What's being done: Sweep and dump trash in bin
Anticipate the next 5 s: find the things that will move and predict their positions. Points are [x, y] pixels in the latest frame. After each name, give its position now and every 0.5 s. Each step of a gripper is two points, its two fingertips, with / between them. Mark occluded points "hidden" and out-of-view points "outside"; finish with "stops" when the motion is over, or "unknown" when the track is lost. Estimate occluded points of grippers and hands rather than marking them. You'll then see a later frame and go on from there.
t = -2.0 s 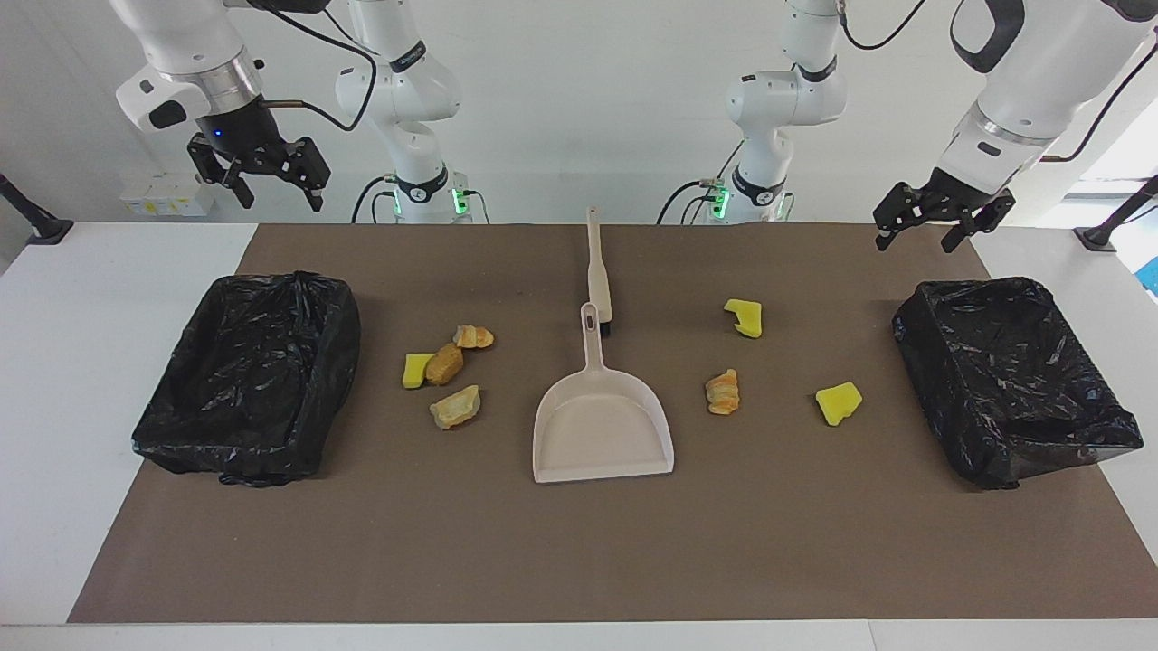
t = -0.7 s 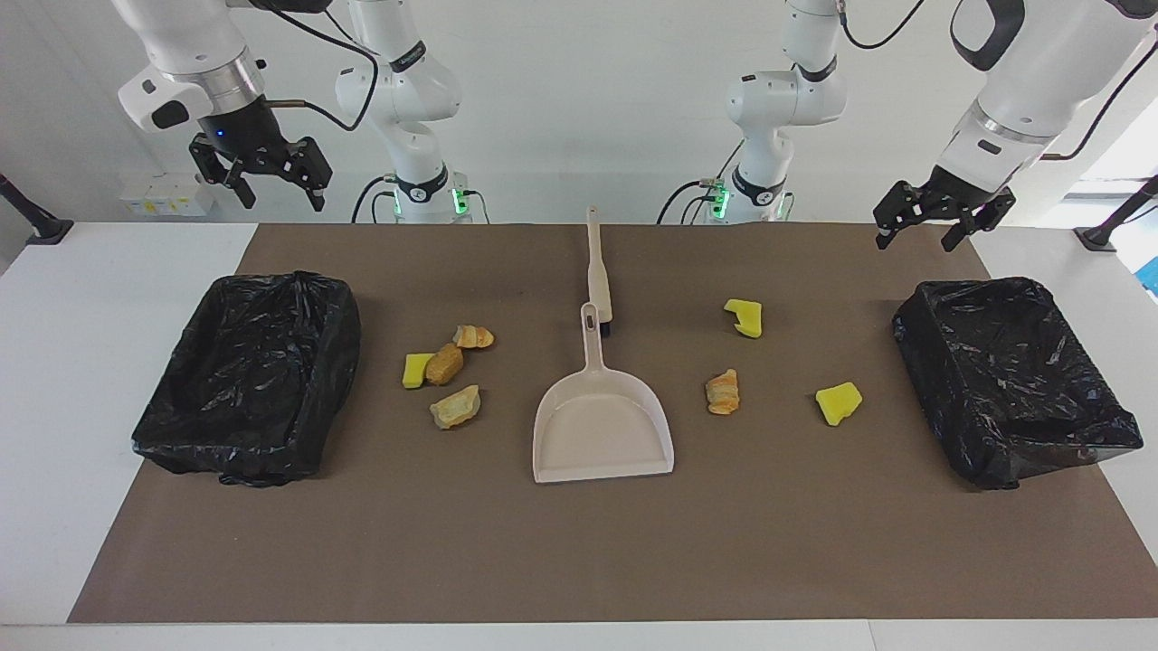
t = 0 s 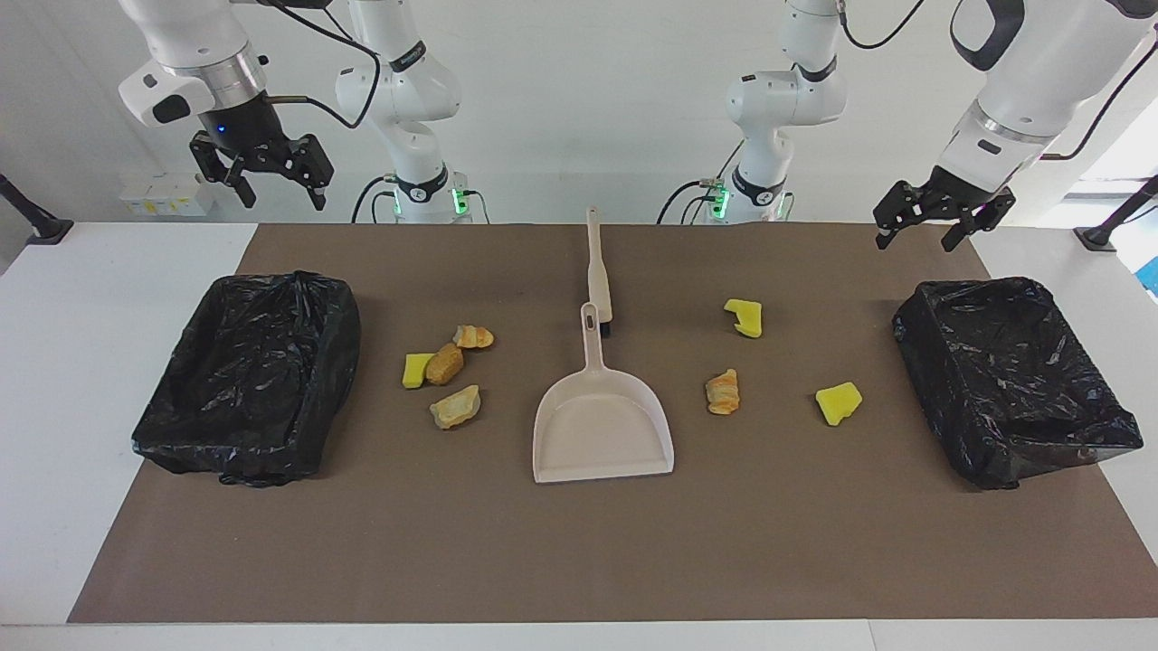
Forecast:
robot's left gripper: [884, 244]/[946, 245] [884, 245]/[945, 245] [875, 246]/[935, 247] [829, 263]/[888, 268] [778, 289]/[834, 295] [716, 292]/[766, 298] [659, 278]/[704, 284] [616, 249]/[659, 254] [585, 235]/[626, 238] [574, 236]/[614, 239] [579, 240]/[606, 242]
robot's right gripper: [257, 203]/[322, 206] [258, 204]/[323, 206] [283, 213]/[348, 213] [383, 272]/[444, 274] [465, 310]/[521, 313] [499, 315]/[553, 317] [531, 325]/[583, 327] [570, 339]/[618, 337] [567, 347]/[615, 344] [579, 350]/[602, 347] [586, 349]/[602, 347]

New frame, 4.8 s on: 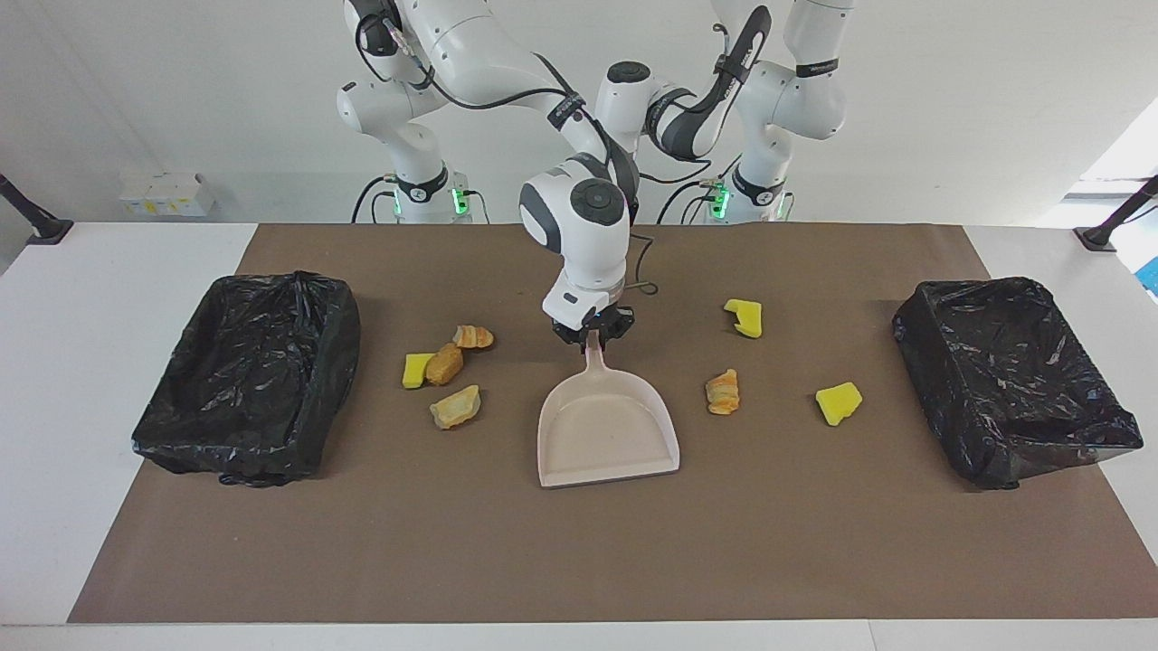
beige dustpan: [606, 416] [600, 418] [575, 403] [543, 388] [542, 375] [560, 366] [589, 363] [599, 360] stops
beige hand brush: hidden [599, 277] [599, 277] [618, 278] [657, 298] [737, 338] [852, 387] [872, 400] [802, 398] [746, 384] [750, 366]
yellow sponge chunk: [838, 401] [838, 401] [838, 401] [838, 401] [838, 401] [838, 401] [838, 401] [821, 404] [772, 406] [722, 393] [711, 381]
orange croissant piece: [722, 391] [722, 391] [722, 391] [722, 391] [722, 391] [722, 391] [722, 391] [722, 391] [717, 388] [698, 376] [686, 364]
robot's left gripper: [576, 239]/[609, 241] [582, 242]/[603, 243] [587, 244]/[599, 245] [605, 243]/[616, 242] [645, 261]/[657, 260] [722, 306]/[736, 305] [842, 343]/[855, 341] [851, 351]/[864, 350] [784, 350]/[798, 351] [746, 327]/[759, 330] [748, 304]/[761, 304]
robot's right gripper: [583, 350]/[600, 348] [551, 353]/[567, 346] [497, 351]/[510, 339] [460, 364]/[466, 348] [462, 363]/[464, 347] [502, 357]/[504, 342] [524, 350]/[527, 336] [529, 346]/[532, 332] [534, 336]/[538, 323] stops

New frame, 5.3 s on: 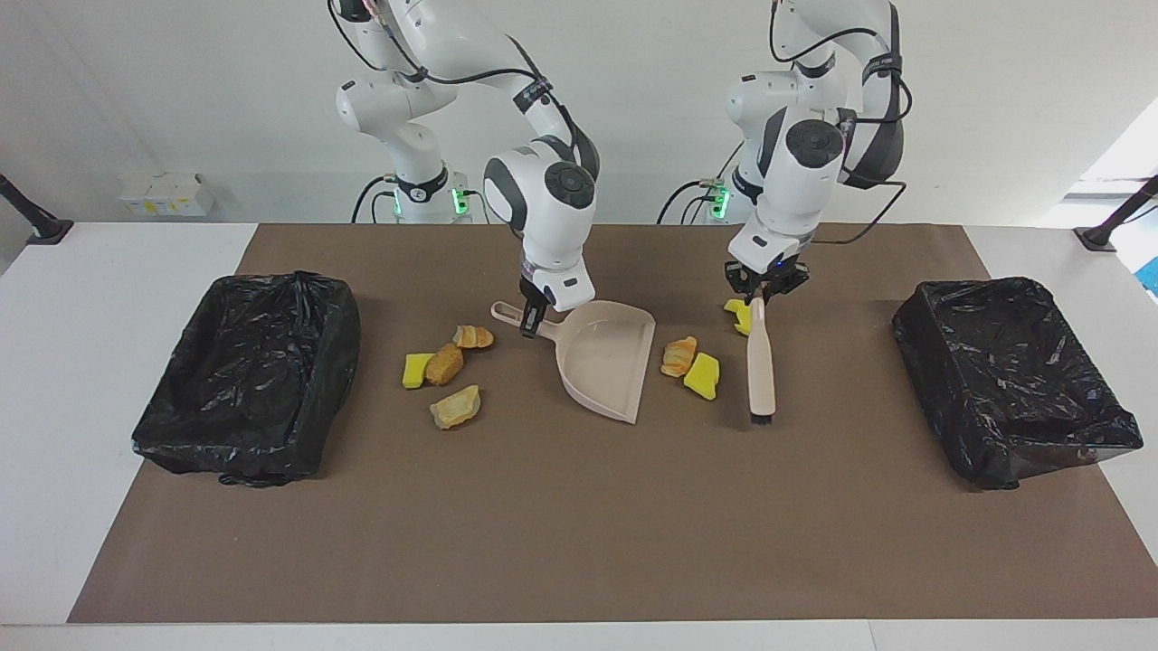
beige dustpan: [597, 356] [594, 354] [593, 354] [593, 354] [593, 354] [593, 354] [593, 354] [592, 355] [536, 356] [412, 343] [251, 314]
beige hand brush: [760, 353] [785, 286] [743, 288] [728, 320] [706, 331] [621, 310] [646, 321] [667, 326] [682, 324] [661, 308] [624, 280]
yellow sponge chunk: [702, 374] [702, 374] [702, 374] [691, 380] [667, 385] [582, 368] [592, 374] [590, 375] [530, 381] [397, 373] [229, 345]
notched yellow-green sponge piece: [744, 316] [744, 316] [738, 325] [718, 356] [693, 368] [600, 341] [613, 349] [612, 350] [557, 354] [433, 340] [271, 309]
orange croissant piece: [678, 356] [678, 356] [678, 356] [674, 356] [655, 358] [575, 341] [584, 349] [583, 349] [528, 351] [405, 338] [244, 309]
robot's left gripper: [754, 289]/[766, 285] [742, 258]/[751, 250] [703, 258]/[713, 252] [700, 283]/[711, 280] [663, 292]/[675, 291] [611, 270]/[622, 272] [641, 281]/[653, 282] [672, 282]/[685, 281] [683, 283]/[696, 282] [643, 265]/[656, 265] [609, 241]/[620, 241]
robot's right gripper: [528, 335]/[532, 323] [527, 336]/[531, 323] [527, 336]/[530, 323] [527, 336]/[530, 323] [527, 336]/[530, 323] [526, 336]/[530, 323] [526, 336]/[530, 323] [518, 339]/[522, 326] [475, 336]/[481, 323] [344, 324]/[354, 309] [161, 291]/[173, 276]

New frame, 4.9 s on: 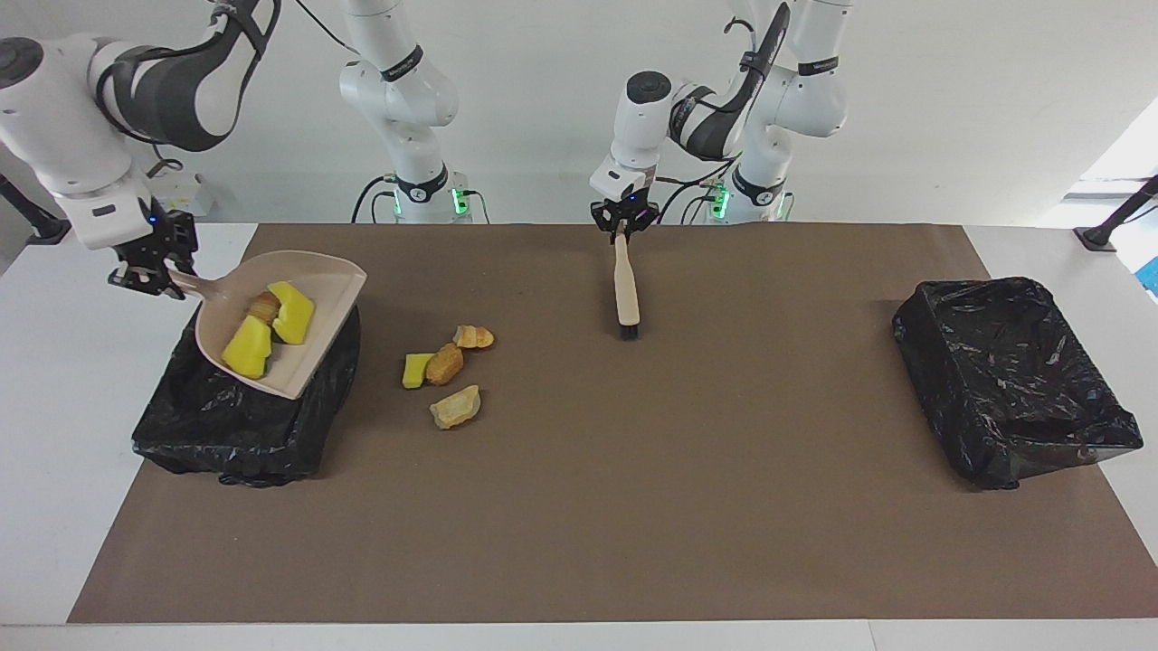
beige dustpan: [271, 316] [176, 308] [156, 315] [145, 320] [124, 304] [178, 281] [215, 294] [252, 309] [280, 320] [424, 348] [509, 356]
yellow sponge chunk: [248, 347] [164, 338] [175, 351] [228, 370] [230, 381] [216, 383] stops
notched yellow-green sponge piece: [289, 311] [208, 306] [210, 320] [257, 353] [254, 349] [253, 352] hidden hidden hidden [253, 353] [253, 353]
orange croissant piece: [264, 311] [174, 304] [174, 320] [226, 336] [218, 343] [224, 350] hidden hidden hidden [224, 351] [224, 351]
robot's left gripper: [612, 244]/[624, 244] [606, 241]/[617, 241] [609, 253]/[638, 252] [629, 263]/[672, 260] [697, 286]/[745, 285] [764, 294]/[816, 294] [771, 293]/[823, 294] [826, 282]/[881, 282] [877, 254]/[938, 257] stops
robot's right gripper: [190, 299]/[203, 283] [63, 283]/[74, 268] [49, 301]/[54, 285] [34, 305]/[39, 287] [5, 281]/[12, 264] [65, 220]/[82, 207] [175, 238]/[195, 229] [175, 238]/[195, 229] [211, 243]/[232, 235] [373, 270]/[392, 263] [509, 276]/[527, 274]

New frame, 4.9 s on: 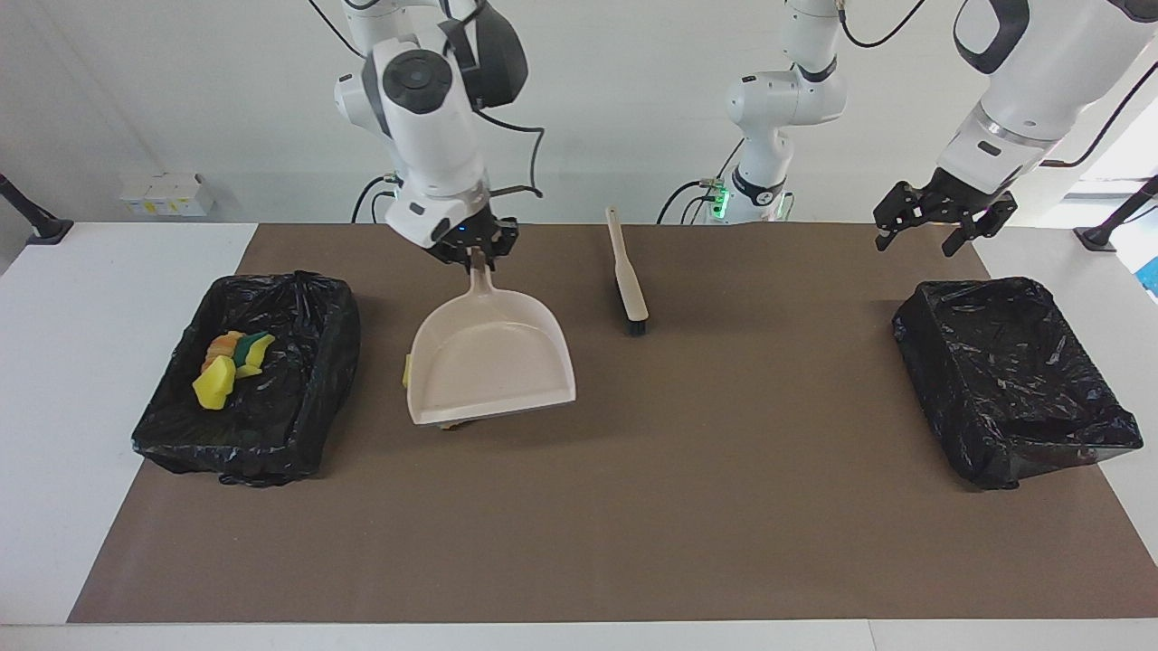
beige dustpan: [490, 351] [586, 380] [638, 403] [647, 416] [651, 420] [653, 423] [653, 423] [653, 423] [653, 423] [660, 427] [692, 439]
beige hand brush: [628, 278] [628, 278] hidden hidden hidden [628, 278] [628, 278] [628, 278] [604, 277] [503, 286] [417, 326]
robot's left gripper: [884, 246]/[946, 250] [881, 248]/[942, 252] [876, 251]/[937, 255] [869, 254]/[930, 259] [828, 267]/[887, 275] [766, 294]/[823, 305] [660, 338]/[712, 347] [627, 337]/[675, 341] [637, 340]/[663, 341] [645, 342]/[660, 343] [692, 351]/[710, 354]
robot's right gripper: [472, 270]/[491, 267] [595, 303]/[613, 303] [634, 343]/[650, 343] [633, 350]/[665, 348] [601, 278]/[652, 275] [590, 232]/[635, 225] [592, 234]/[633, 227] [610, 240]/[622, 238] [597, 240]/[609, 238] [508, 228]/[521, 229] [384, 279]/[398, 280]

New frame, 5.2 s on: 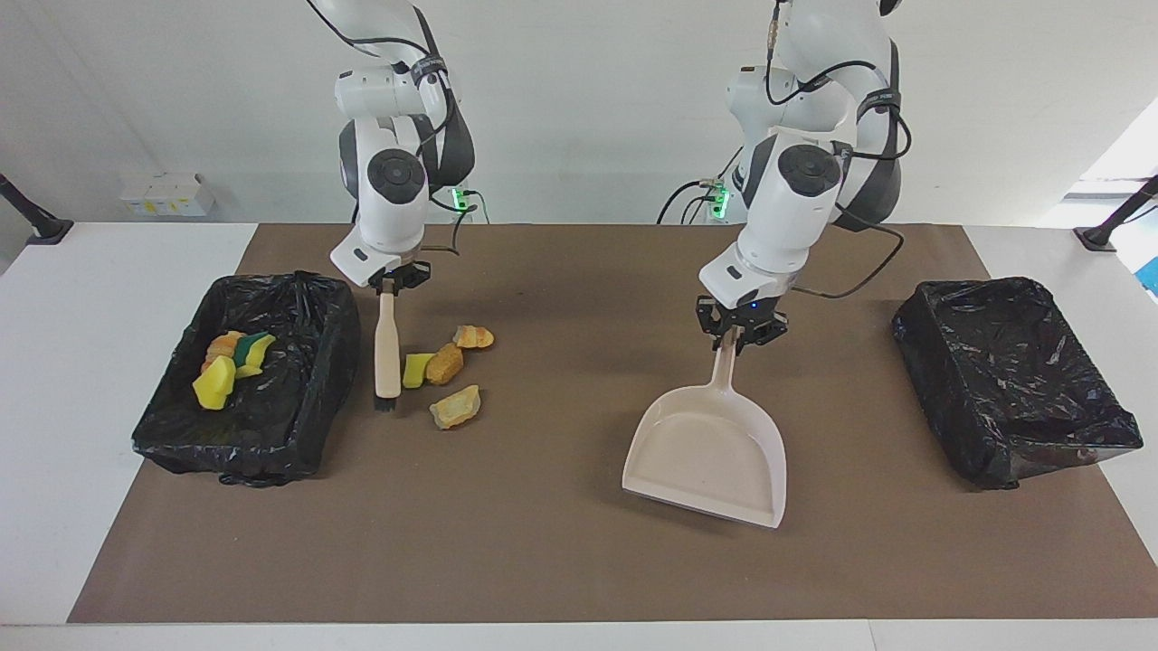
beige dustpan: [707, 445] [720, 420] [704, 399] [672, 368] [653, 360] [653, 358] [652, 358] [652, 362] [661, 374] stops
beige hand brush: [387, 344] [445, 347] [454, 343] [446, 331] [457, 327] [532, 342] [563, 333] [518, 343] [420, 404] [435, 418] [460, 423]
small yellow sponge piece: [418, 369] [465, 362] [480, 366] [494, 373] [509, 374] [551, 374] [598, 366] [633, 368] [645, 382] stops
brown oval nugget: [443, 363] [479, 371] [501, 372] [525, 374] [537, 376] [572, 376] [618, 371] [657, 381] [668, 394] stops
small golden croissant piece: [472, 336] [492, 342] [502, 341] [512, 340] [523, 341] [556, 343] [602, 341] [640, 342] [648, 354] stops
pale bread chunk: [456, 407] [463, 409] [470, 416] [478, 419] [481, 411] stops
robot's left gripper: [720, 348]/[738, 352] [771, 332]/[787, 343] [774, 327]/[783, 342] [734, 324]/[739, 338] [734, 323]/[739, 337] [734, 322]/[739, 336] [729, 326]/[734, 339] [731, 332]/[736, 345] [744, 337]/[750, 350] [742, 329]/[749, 342] [736, 327]/[743, 341]
robot's right gripper: [381, 291]/[395, 292] [446, 296]/[459, 295] [472, 289]/[485, 289] [418, 265]/[432, 267] [471, 291]/[484, 291] [554, 290]/[566, 289] [599, 275]/[611, 272] [493, 287]/[506, 285] [388, 367]/[403, 364] [450, 358]/[463, 355] [535, 313]/[548, 310]

